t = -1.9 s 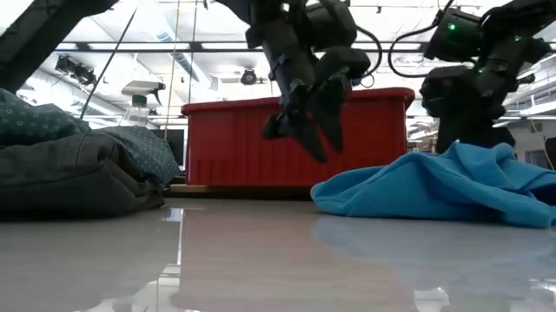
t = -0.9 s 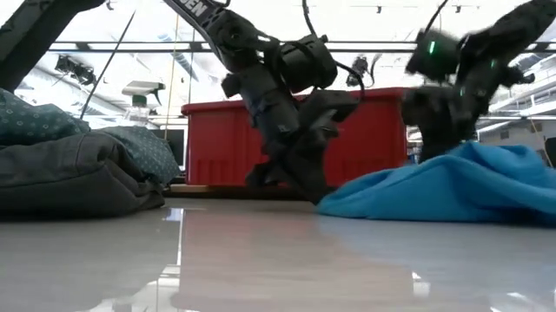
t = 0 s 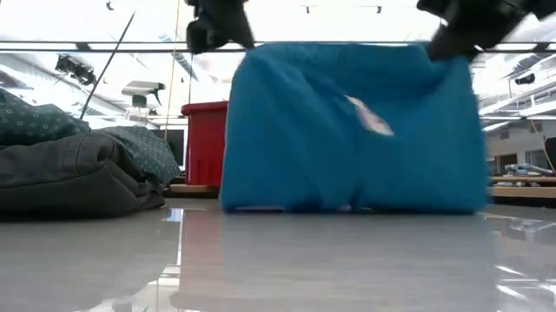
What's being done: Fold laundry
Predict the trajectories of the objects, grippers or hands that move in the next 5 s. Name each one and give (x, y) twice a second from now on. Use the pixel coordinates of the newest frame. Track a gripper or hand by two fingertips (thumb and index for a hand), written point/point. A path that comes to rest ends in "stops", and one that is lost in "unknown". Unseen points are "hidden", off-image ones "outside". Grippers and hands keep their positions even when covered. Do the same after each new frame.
blue shorts: (354, 130) (430, 152) (401, 126) (411, 110) (427, 100) (401, 97) (362, 94) (386, 137) (355, 202) (326, 201) (361, 206)
robot's left gripper: (251, 47)/(251, 47) (250, 63)/(250, 62) (271, 126)/(279, 114) (306, 144)/(314, 127) (344, 81)/(339, 48) (328, 52)/(328, 49) outside (278, 98)/(279, 97) (255, 187)/(264, 184) (243, 184)/(246, 183) (245, 170)/(247, 168)
robot's right gripper: (422, 63)/(421, 66) (404, 51)/(403, 53) (380, 13)/(379, 15) outside outside outside outside (407, 131)/(409, 134) (383, 143)/(393, 154) (327, 123)/(332, 136) (281, 217)/(281, 218)

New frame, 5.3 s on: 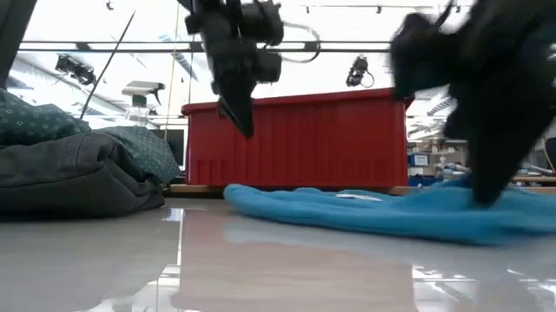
blue shorts: (413, 213) (419, 211) (428, 212) (416, 153) (416, 175) (401, 190) (382, 197) (413, 210) stops
robot's left gripper: (250, 137)/(251, 133) (286, 137)/(271, 137) (272, 208)/(250, 217) (247, 147)/(244, 145) (313, 125)/(312, 124) (307, 180)/(309, 178) (315, 146)/(320, 138) (289, 168)/(296, 154) (313, 157)/(324, 133) (340, 192)/(360, 156) (350, 200)/(361, 175)
robot's right gripper: (472, 205)/(470, 206) outside outside/(533, 243) outside (496, 138)/(497, 139) (485, 213)/(486, 213) (397, 144)/(409, 154) (474, 178)/(482, 191) (493, 156)/(525, 181) (448, 182)/(502, 224) (399, 183)/(430, 214)

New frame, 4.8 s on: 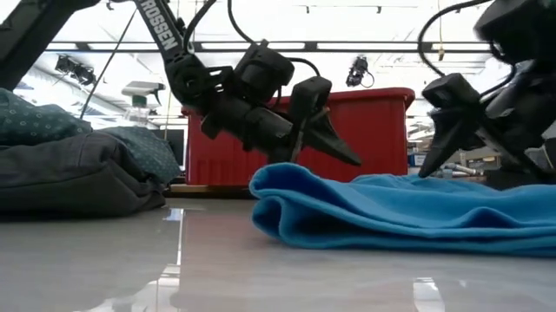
blue shorts: (410, 212) (398, 197) (340, 139) (334, 132) (320, 170) (293, 185) (258, 186) (252, 189) (320, 190) stops
robot's left gripper: (345, 205)/(362, 173) (352, 191)/(355, 185) (322, 16)/(322, 14) (299, 89)/(299, 87) (293, 144)/(294, 143) (277, 144)/(279, 143) (242, 171)/(244, 171) (215, 198)/(216, 198) (283, 192)/(285, 191) (260, 172)/(278, 160) (251, 178)/(285, 153)
robot's right gripper: (417, 179)/(456, 215) (389, 190)/(395, 198) (344, 32)/(345, 35) (381, 97)/(381, 101) (361, 175)/(363, 178) (327, 140)/(337, 167) (326, 139)/(341, 172) (322, 130)/(336, 161) (332, 94)/(343, 132) (356, 181)/(371, 201) (364, 147)/(379, 169)

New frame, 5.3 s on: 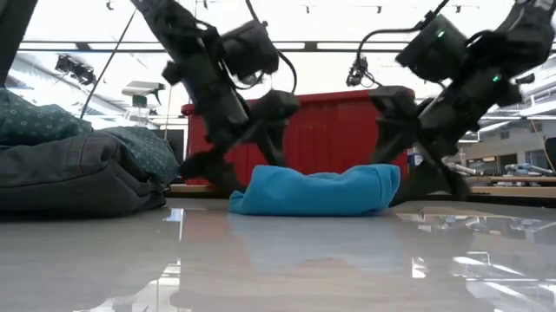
blue shorts: (317, 192) (313, 186) (267, 67) (123, 61) (54, 73) (36, 97) (39, 101) (35, 107) (40, 107) stops
robot's left gripper: (248, 206)/(286, 183) (292, 223)/(306, 211) (265, 85)/(267, 80) (131, 68)/(133, 64) (26, 124)/(27, 122) (14, 116)/(12, 110) (56, 110)/(59, 100) (77, 89)/(78, 70) (128, 82)/(127, 69) (211, 65)/(214, 51) (248, 64)/(256, 58)
robot's right gripper: (361, 178)/(384, 206) (323, 197)/(331, 208) (285, 71)/(286, 76) (172, 51)/(174, 56) (90, 109)/(93, 114) (102, 79)/(124, 114) (101, 33)/(116, 65) (57, 84)/(76, 119) (193, 16)/(205, 40) (304, 92)/(316, 101) (351, 95)/(359, 96)

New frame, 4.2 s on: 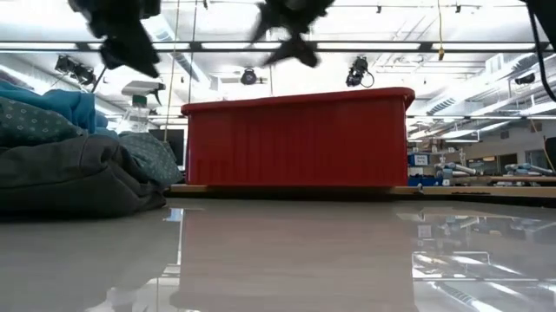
red plastic bin: (297, 140) (302, 143) (307, 147) (311, 150) (313, 153) (313, 154) (312, 149) stops
navy and gray cloth: hidden hidden hidden hidden hidden hidden hidden (331, 91) (352, 53) (398, 48) (389, 94)
human hand: outside outside outside outside outside (497, 30)/(525, 47) (499, 61)/(521, 68) outside outside outside outside
robot's left gripper: (157, 78)/(158, 64) (239, 77)/(245, 67) (247, 88)/(255, 82) (252, 125)/(261, 120) (250, 131)/(259, 126) (251, 132)/(261, 127) (254, 115)/(262, 111) (250, 106)/(259, 103) (266, 73)/(273, 67) (292, 57)/(298, 45) (291, 74)/(299, 60)
robot's right gripper: (246, 48)/(259, 65) (330, 110)/(342, 112) (353, 85)/(360, 89) (322, 87)/(328, 94) (310, 129)/(317, 134) (316, 157)/(323, 159) (323, 148)/(324, 148) (330, 23)/(330, 23) outside outside outside/(366, 17)

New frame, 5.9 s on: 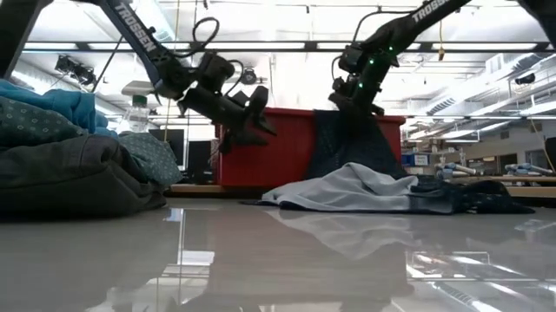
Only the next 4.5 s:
navy and gray cloth: (374, 178) (372, 178) (385, 188) (404, 202) (404, 202) (404, 202) (402, 201) (395, 195) (392, 194) (387, 189)
robot's left gripper: (269, 143)/(277, 135) (257, 138)/(263, 129) (277, 106)/(283, 94) (276, 131)/(289, 116) (251, 201)/(270, 190) (257, 224)/(269, 217) (251, 198)/(251, 198) (248, 131)/(248, 131) (228, 144)/(228, 144) (235, 74)/(235, 74)
robot's right gripper: (341, 135)/(349, 136) (345, 156)/(353, 161) (370, 188)/(377, 199) (384, 138)/(387, 151) (339, 74)/(345, 88) (367, 107)/(375, 113) (423, 158)/(427, 162) (334, 122)/(338, 131) (319, 174)/(322, 180) (347, 79)/(347, 79)

